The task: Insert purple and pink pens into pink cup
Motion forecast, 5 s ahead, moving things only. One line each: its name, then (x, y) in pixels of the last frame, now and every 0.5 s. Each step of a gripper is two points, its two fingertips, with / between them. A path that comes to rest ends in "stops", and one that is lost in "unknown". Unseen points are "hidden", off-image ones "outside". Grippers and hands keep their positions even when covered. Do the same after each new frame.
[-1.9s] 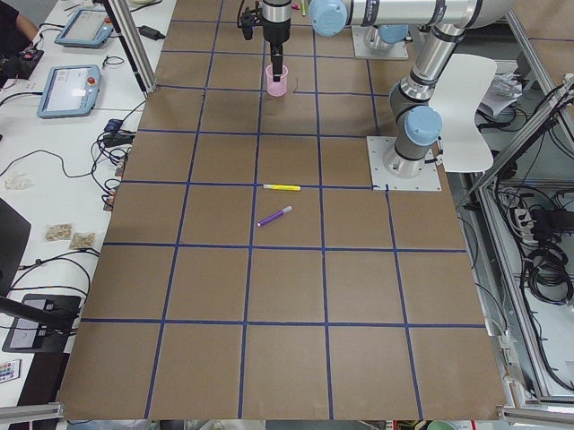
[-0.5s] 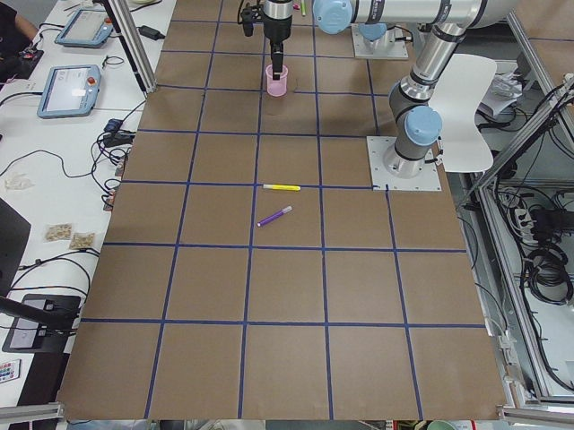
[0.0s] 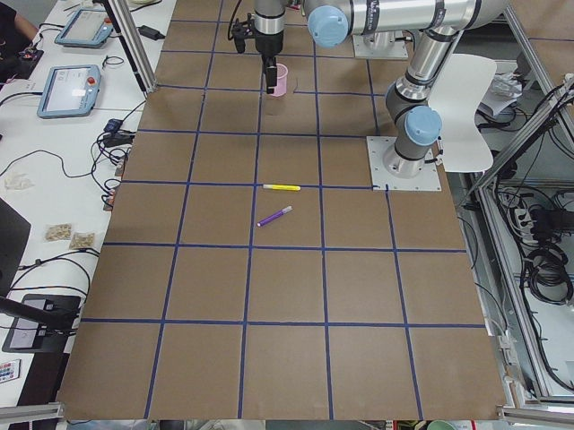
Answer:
purple pen: (274, 216) (274, 216) (274, 216) (274, 216) (274, 216) (274, 216) (274, 216) (274, 216) (272, 215) (268, 215) (260, 209)
pink pen: (288, 4) (288, 4) (288, 4) (288, 4) (288, 4) (287, 4) (286, 4) (264, 8) (264, 19) (265, 36) (273, 51)
robot's left gripper: (270, 95)/(266, 76) (259, 134)/(252, 113) (258, 186)/(249, 164) (258, 216)/(249, 194) (259, 226)/(249, 204) (262, 228)/(252, 208) (264, 228)/(254, 211) (265, 228)/(257, 212) (265, 226)/(259, 215) (261, 223)/(259, 219) (246, 217)/(244, 213)
robot's right gripper: outside (292, 7)/outside (292, 10)/(297, 1) (292, 12)/(296, 3) (293, 12)/(296, 6) (295, 9)/(296, 6) (293, 3)/(293, 1) (279, 5)/(280, 3) (268, 30)/(269, 29) (265, 44)/(269, 44) (277, 53)/(281, 53)

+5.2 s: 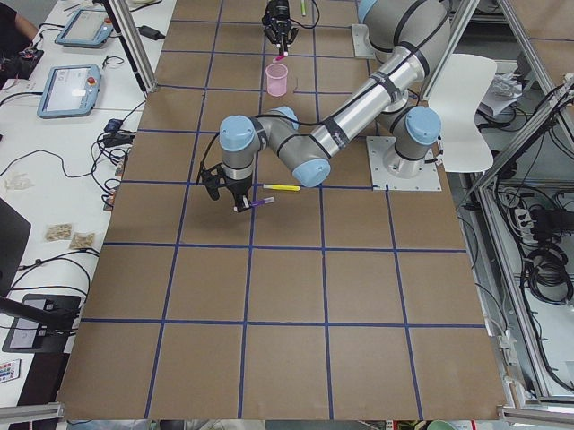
purple pen: (255, 204) (242, 163) (242, 128) (243, 95) (252, 80) (260, 65) (267, 60) (270, 64) (273, 69) (274, 73) (276, 77)
pink pen: (281, 56) hidden hidden (278, 79) stops
robot's left gripper: (241, 210)/(239, 206) (228, 167)/(226, 163) (226, 122)/(224, 119) (231, 97)/(229, 94) (240, 75)/(238, 72) (253, 61)/(251, 59) (257, 60)/(255, 57) (259, 63)/(256, 61) (261, 65)/(259, 63) (262, 66)/(260, 64) (268, 66)/(263, 61)
robot's right gripper: (283, 57)/(287, 57) (285, 62)/(289, 62) (283, 67)/(288, 66) (263, 56)/(280, 57) (257, 39)/(272, 37) (264, 15)/(273, 5) outside outside stops

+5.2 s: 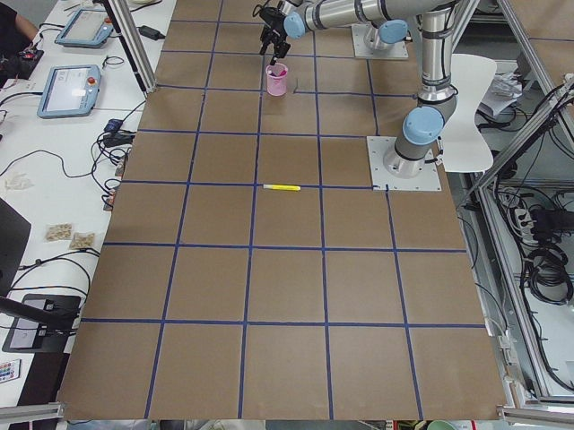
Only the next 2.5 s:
robot's left gripper: (271, 65)/(262, 56) (264, 62)/(259, 49) (250, 77)/(250, 61) (256, 89)/(261, 72) (270, 86)/(277, 68) (279, 89)/(285, 71)

